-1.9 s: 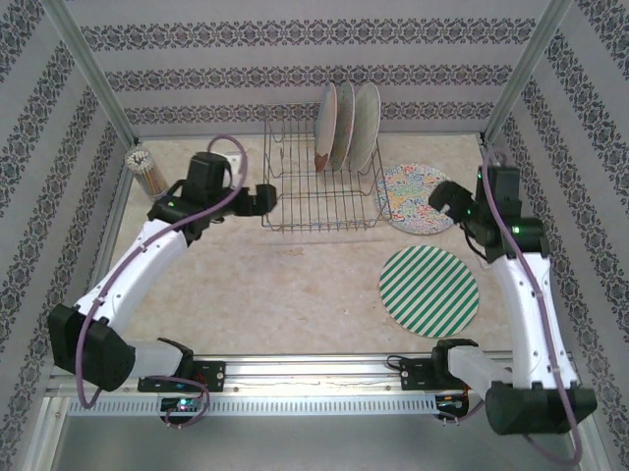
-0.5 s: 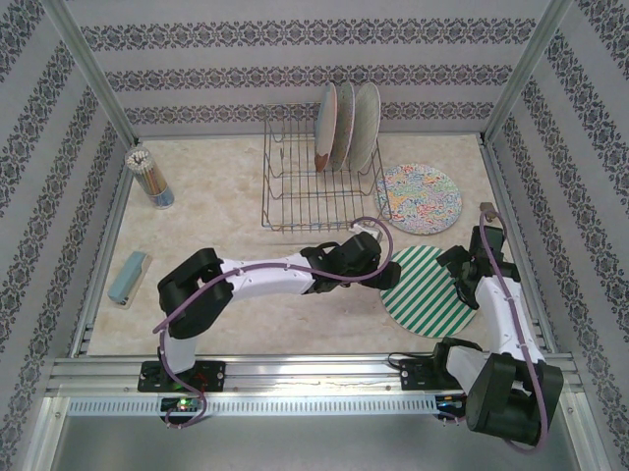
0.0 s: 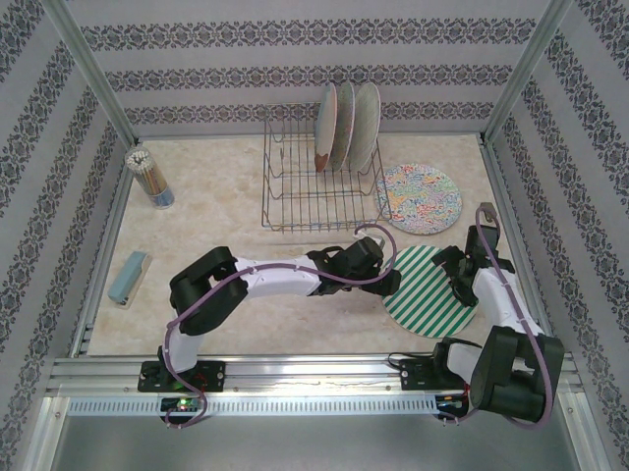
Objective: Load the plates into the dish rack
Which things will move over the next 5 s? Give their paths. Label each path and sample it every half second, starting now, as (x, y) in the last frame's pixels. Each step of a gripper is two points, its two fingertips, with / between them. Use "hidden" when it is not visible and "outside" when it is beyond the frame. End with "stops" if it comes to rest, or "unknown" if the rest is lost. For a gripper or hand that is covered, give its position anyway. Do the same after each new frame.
green and white striped plate: (429, 291) (429, 291) (430, 291) (430, 290) (430, 287) (432, 286) (433, 283) (435, 282) stops
robot's left gripper: (362, 271)/(393, 280) (368, 273)/(399, 281) (372, 276)/(403, 283) (375, 280)/(406, 286) (381, 279)/(412, 283) (383, 280)/(413, 283) (386, 275)/(417, 276) (388, 274)/(419, 274) (392, 276)/(421, 272) (394, 276)/(418, 272) (399, 275)/(408, 274)
robot's right gripper: (441, 263)/(460, 291) (438, 263)/(457, 291) (437, 265)/(456, 293) (437, 264)/(456, 293) (437, 261)/(456, 289) (438, 258)/(457, 287) (439, 255)/(457, 283) (438, 254)/(456, 282) stops

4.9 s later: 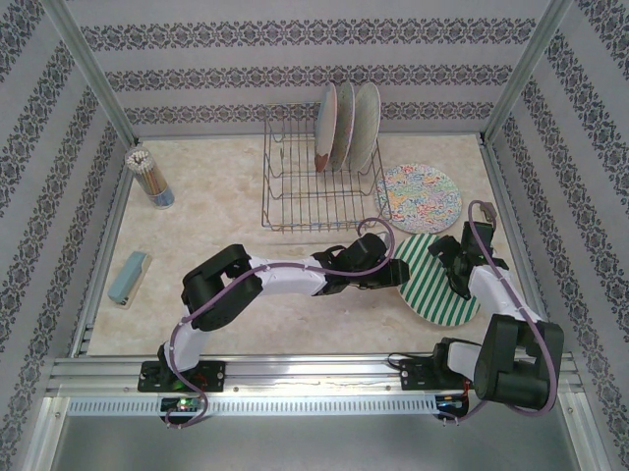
green and white striped plate: (437, 280) (439, 276) (440, 275) (441, 263) (424, 239) (390, 217) (355, 195) (335, 177) (336, 165) (339, 161) (345, 169)
robot's left gripper: (397, 276)/(408, 274) (405, 273)/(407, 273) (406, 272)/(406, 272) (407, 262)/(407, 262) (390, 240)/(391, 240) (354, 217)/(355, 217) (307, 194)/(308, 194) (290, 186)/(290, 186) (293, 172)/(293, 172) (287, 165)/(288, 165) (292, 171)/(292, 170)
robot's right gripper: (436, 251)/(455, 278) (438, 248)/(457, 275) (434, 249)/(453, 278) (446, 229)/(466, 260) (458, 216)/(481, 247) (435, 197)/(456, 222) (415, 191)/(434, 211) (402, 190)/(418, 204) (393, 193)/(407, 203) (393, 186)/(406, 194) (393, 173)/(406, 179)

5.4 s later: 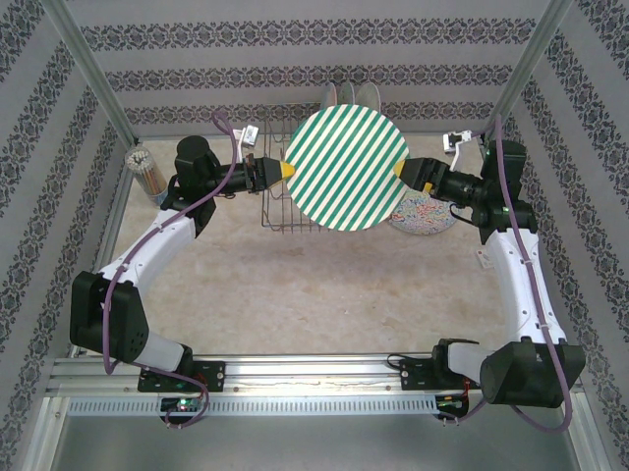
green and white striped plate: (347, 168) (348, 169) (349, 168) (350, 170) (347, 176) (350, 181) (349, 180) (333, 173) (325, 148) (323, 129) (320, 116)
robot's left gripper: (293, 170)/(293, 169) (294, 170)/(294, 170) (295, 170)/(295, 170) (295, 170)/(295, 170) (295, 172)/(295, 168) (287, 176)/(294, 169) (250, 171)/(276, 168) (229, 173)/(261, 172) (218, 171)/(253, 170) (214, 175)/(248, 173) (215, 178)/(249, 175)
robot's right gripper: (395, 168)/(409, 174) (395, 163)/(402, 169) (396, 164)/(398, 166) (398, 168)/(398, 168) (394, 175)/(394, 175) (397, 177)/(397, 178) (391, 180)/(391, 180) (369, 170)/(369, 171) (355, 141)/(355, 141) (341, 120)/(342, 120) (329, 110)/(330, 110)

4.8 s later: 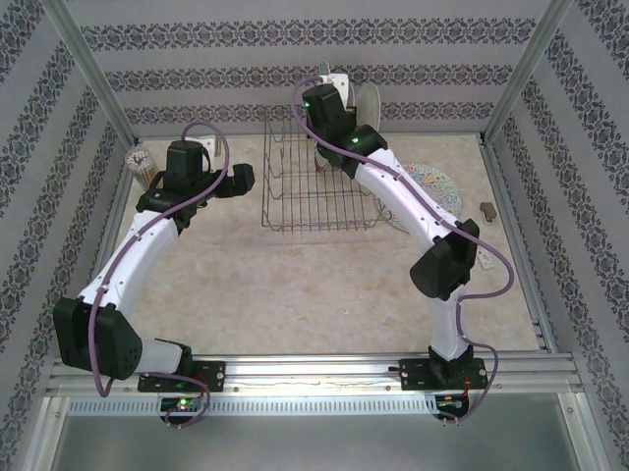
green and white striped plate: (322, 117) (316, 115) (309, 117) (306, 120) (308, 122) (310, 126) stops
robot's left gripper: (213, 175)/(247, 173) (220, 180)/(252, 177) (220, 180)/(252, 177) (220, 180)/(252, 177) (220, 180)/(252, 177) (220, 181)/(253, 177) (222, 182)/(254, 178) (223, 183)/(255, 178) (256, 185)/(291, 195) (306, 213)/(338, 227) (330, 225)/(357, 229)
robot's right gripper: (332, 111)/(333, 111) (319, 110)/(320, 110) (312, 113)/(312, 113) (309, 117)/(309, 117) (314, 122)/(314, 122) (314, 127)/(315, 128) (301, 133)/(328, 136) (325, 132)/(367, 130) (418, 192)/(442, 216) (432, 214)/(446, 243) (429, 216)/(442, 243)

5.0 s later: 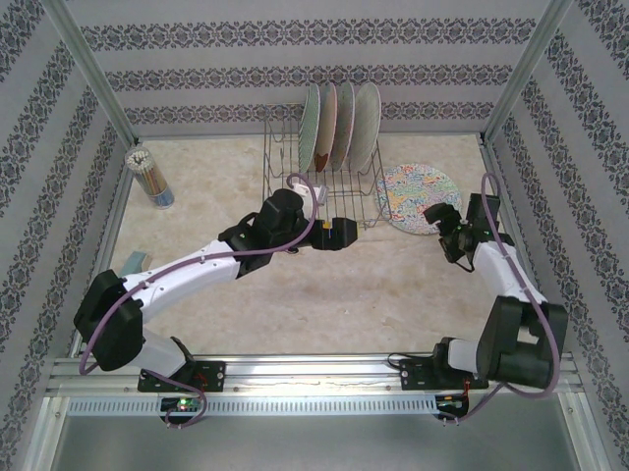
robot's right gripper: (429, 216)/(442, 243) (425, 214)/(436, 236) (425, 214)/(435, 235) (427, 216)/(437, 237) (427, 212)/(436, 231) (427, 210)/(434, 229) (428, 211)/(433, 226) (429, 214)/(432, 227) (429, 215)/(431, 226) stops

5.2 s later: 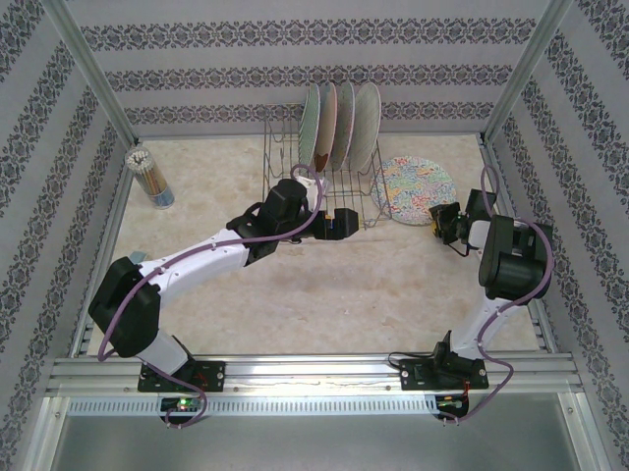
multicoloured speckled plate: (414, 190) (412, 187) (414, 186) (421, 186) (431, 187) (438, 181) (445, 170) (449, 158) (423, 150) (391, 144) (359, 139)
robot's left gripper: (331, 219)/(358, 220) (330, 218)/(357, 220) (329, 221)/(356, 222) (325, 219)/(352, 221) (317, 220)/(343, 223) (316, 221)/(342, 224) (312, 219)/(339, 222) (303, 216)/(330, 221) (291, 213)/(320, 219) (280, 212)/(309, 218) (262, 210)/(294, 217)
robot's right gripper: (429, 213)/(431, 221) (430, 214)/(430, 217) (432, 211)/(432, 211) (441, 206)/(441, 207) (450, 209)/(450, 209) (459, 198)/(459, 198) (468, 189)/(468, 189) (474, 183)/(474, 183) (453, 181)/(453, 181) (420, 173)/(420, 174) (390, 158)/(390, 158)

